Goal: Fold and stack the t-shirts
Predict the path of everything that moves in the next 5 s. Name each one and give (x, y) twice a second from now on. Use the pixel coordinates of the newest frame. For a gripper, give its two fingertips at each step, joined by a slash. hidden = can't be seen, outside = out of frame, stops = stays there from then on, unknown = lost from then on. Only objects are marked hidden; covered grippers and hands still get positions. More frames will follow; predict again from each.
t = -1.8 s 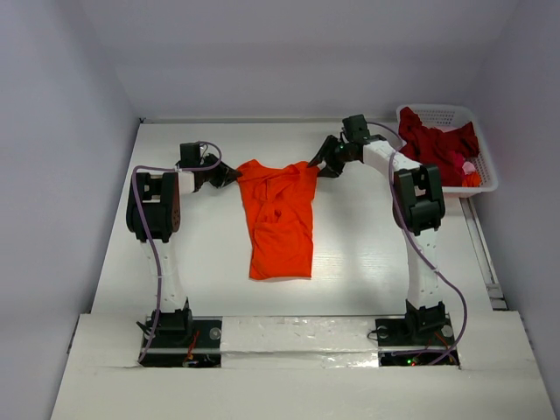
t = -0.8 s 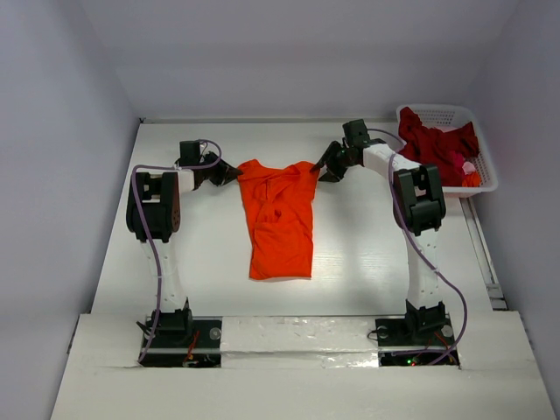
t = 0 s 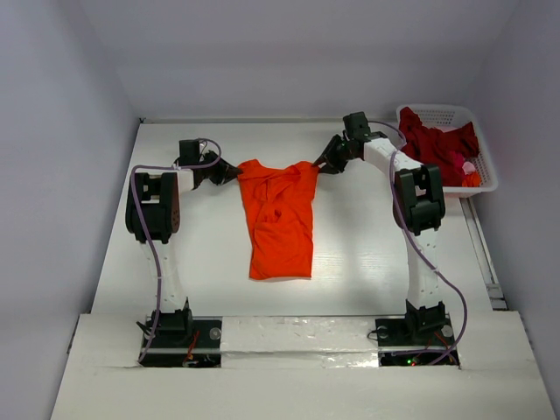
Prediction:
orange t-shirt: (279, 217) (279, 217) (279, 217) (279, 216) (279, 216) (278, 216) (277, 219) (278, 222) (277, 224) (276, 230) (277, 237)
robot's left gripper: (241, 173)/(241, 171) (241, 171)/(241, 170) (241, 171)/(242, 169) (241, 171)/(242, 169) (239, 161)/(240, 160) (237, 164)/(239, 163) (237, 165)/(238, 164) (239, 177)/(240, 176) (237, 178)/(238, 177) (236, 194)/(238, 192) (236, 211)/(237, 210)
robot's right gripper: (313, 166)/(318, 171) (312, 169)/(317, 174) (313, 173)/(315, 175) (314, 175)/(314, 175) (314, 179)/(314, 179) (314, 175)/(314, 175) (314, 190)/(314, 190) (316, 193)/(316, 193) (313, 198)/(313, 198) (314, 206)/(314, 206) (317, 225)/(317, 225)

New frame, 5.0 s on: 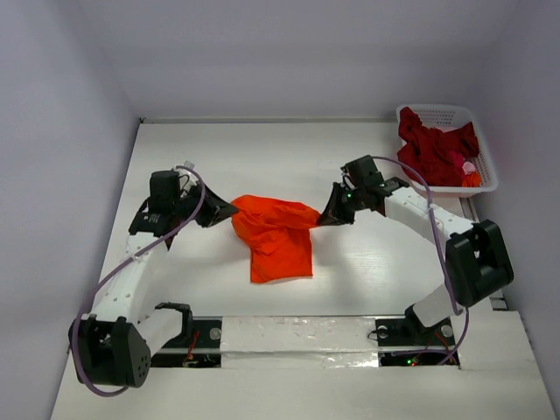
orange t-shirt: (277, 236) (278, 243) (279, 250) (280, 257) (280, 261) stops
robot's left gripper: (236, 210)/(237, 209) (235, 232)/(236, 230) (234, 249)/(236, 247) (235, 270)/(236, 268) (236, 289)/(245, 275) (238, 237)/(239, 236) (248, 218)/(249, 217) (273, 241)/(274, 240) (275, 247)/(277, 246) stops
robot's right gripper: (317, 223)/(317, 223) (319, 237)/(319, 237) (320, 254)/(320, 254) (320, 271)/(320, 271) (315, 283)/(330, 285) (318, 256)/(318, 256) (297, 245)/(297, 245) (302, 252)/(302, 252) (296, 265)/(296, 265) (305, 276)/(305, 276) (291, 247)/(291, 247)

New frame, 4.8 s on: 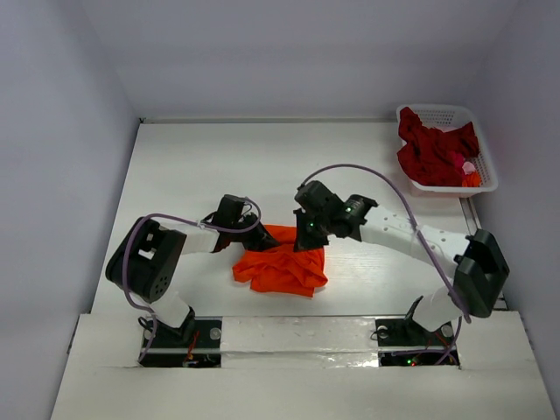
orange t-shirt: (283, 261) (283, 261) (283, 261) (284, 260) (285, 260) (285, 260) (285, 261) (282, 264) (282, 275) (284, 295) (287, 297)
robot's left gripper: (278, 246)/(280, 245) (278, 246)/(280, 245) (279, 246)/(280, 245) (282, 244)/(283, 242) (282, 243)/(284, 242) (283, 243)/(284, 242) (282, 243)/(284, 242) (285, 244)/(286, 243) (287, 243)/(288, 242) (284, 229)/(286, 228) (276, 226)/(277, 224)
robot's right gripper: (295, 249)/(295, 249) (291, 246)/(291, 246) (291, 254)/(291, 254) (283, 289)/(283, 289) (294, 286)/(294, 286) (287, 259)/(287, 259) (284, 268)/(284, 268) (275, 281)/(275, 281) (275, 294)/(275, 294) (283, 317)/(283, 317) (286, 319)/(286, 319)

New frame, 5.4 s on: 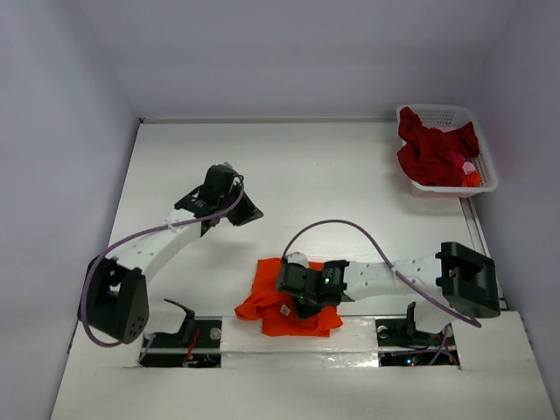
robot's left gripper: (260, 215)/(262, 214) (248, 239)/(250, 238) (247, 256)/(249, 255) (245, 260)/(247, 260) (247, 280)/(249, 279) (255, 291)/(257, 290) (263, 304)/(265, 303) (258, 323)/(260, 322) (257, 354)/(259, 354) (273, 311)/(275, 311) (263, 290)/(265, 290)
robot's right gripper: (298, 314)/(298, 314) (299, 270)/(299, 270) (295, 265)/(295, 265) (293, 261)/(293, 261) (298, 271)/(298, 271) (296, 277)/(296, 277) (294, 280)/(294, 280) (293, 279)/(293, 279) (292, 280)/(292, 280) (292, 280)/(292, 280) (289, 273)/(289, 273)

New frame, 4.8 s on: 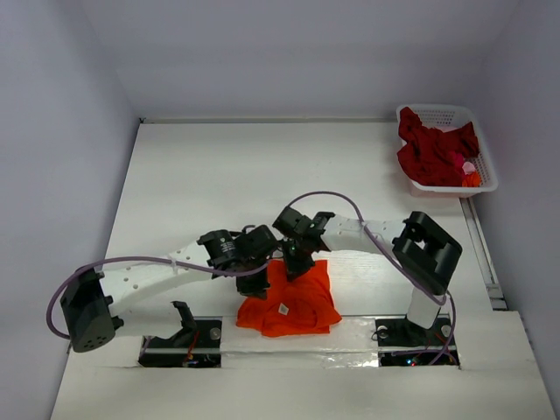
orange t-shirt: (290, 297) (285, 276) (286, 262) (286, 251) (286, 251) (281, 250) (275, 248) (276, 239) (285, 222) stops
robot's left gripper: (264, 296)/(266, 296) (259, 283)/(261, 282) (253, 281)/(255, 281) (254, 272)/(257, 271) (257, 265)/(260, 264) (262, 254)/(265, 254) (269, 232)/(271, 232) (259, 230)/(261, 229) (254, 238)/(256, 237) (247, 212)/(249, 211) (255, 202)/(256, 201)
robot's right gripper: (289, 278)/(289, 278) (284, 251)/(284, 251) (291, 211)/(291, 211) (293, 191)/(293, 191) (304, 237)/(304, 237) (292, 250)/(292, 250) (284, 253)/(284, 253) (284, 236)/(284, 236) (292, 218)/(292, 218) stops

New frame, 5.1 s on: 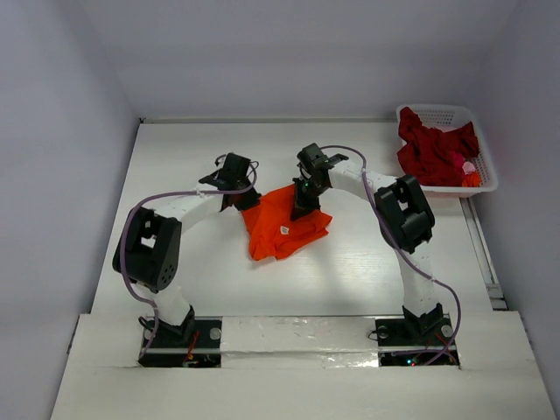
orange t-shirt: (285, 221) (285, 221) (286, 221) (286, 220) (284, 220) (285, 220) (287, 219) (289, 217) (286, 213) (280, 209) (278, 208)
robot's left gripper: (257, 202)/(259, 201) (255, 204)/(257, 203) (261, 214)/(263, 213) (267, 206)/(268, 205) (263, 201)/(265, 200) (259, 199)/(260, 198) (259, 197)/(260, 196) (259, 195)/(260, 194) (258, 192)/(259, 191) (246, 188)/(248, 187) (245, 169)/(248, 167)
robot's right gripper: (292, 219)/(292, 219) (291, 219)/(291, 219) (291, 217)/(291, 217) (292, 220)/(292, 220) (295, 222)/(295, 222) (301, 222)/(301, 222) (306, 220)/(306, 220) (309, 218)/(309, 218) (310, 217)/(310, 217) (316, 214)/(316, 214) (317, 211)/(317, 211)

